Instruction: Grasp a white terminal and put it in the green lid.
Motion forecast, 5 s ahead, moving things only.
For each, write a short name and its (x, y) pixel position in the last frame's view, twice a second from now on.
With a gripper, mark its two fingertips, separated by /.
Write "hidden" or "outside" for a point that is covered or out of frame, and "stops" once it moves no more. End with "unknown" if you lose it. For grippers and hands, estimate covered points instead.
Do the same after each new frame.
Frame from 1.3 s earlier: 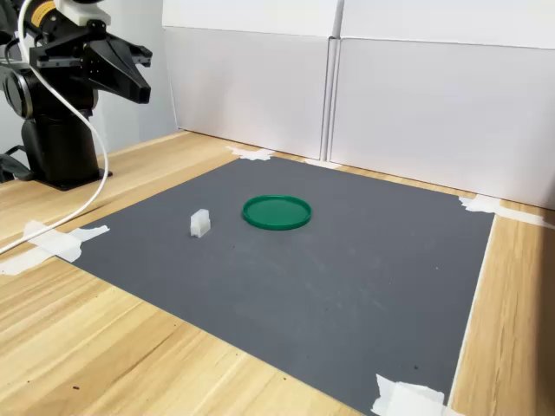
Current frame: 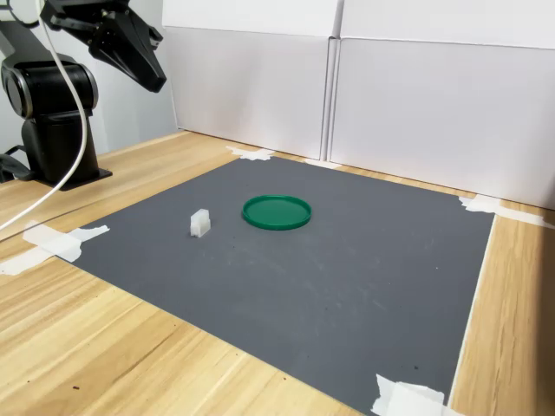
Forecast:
white terminal: (200, 223) (200, 223) (200, 223) (200, 223) (200, 223) (200, 223) (200, 223) (200, 223) (200, 223) (224, 189) (248, 155)
black robot gripper: (158, 87)/(161, 85) (177, 94)/(180, 93) (186, 109)/(189, 109) (184, 118)/(196, 119) (178, 130)/(202, 131) (171, 141)/(209, 143) (169, 185)/(208, 195) (177, 217)/(217, 229) (186, 221)/(218, 231) (215, 189)/(238, 196) (244, 156)/(258, 161)

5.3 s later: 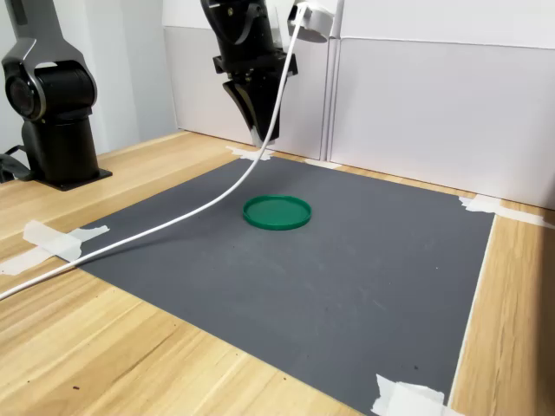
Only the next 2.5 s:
white terminal: (263, 135) (272, 177) (277, 192) (286, 200) (289, 204) (289, 204)
black robot gripper: (261, 137)/(271, 140) (271, 179)/(279, 182) (277, 187)/(288, 190) (290, 167)/(308, 171) outside outside

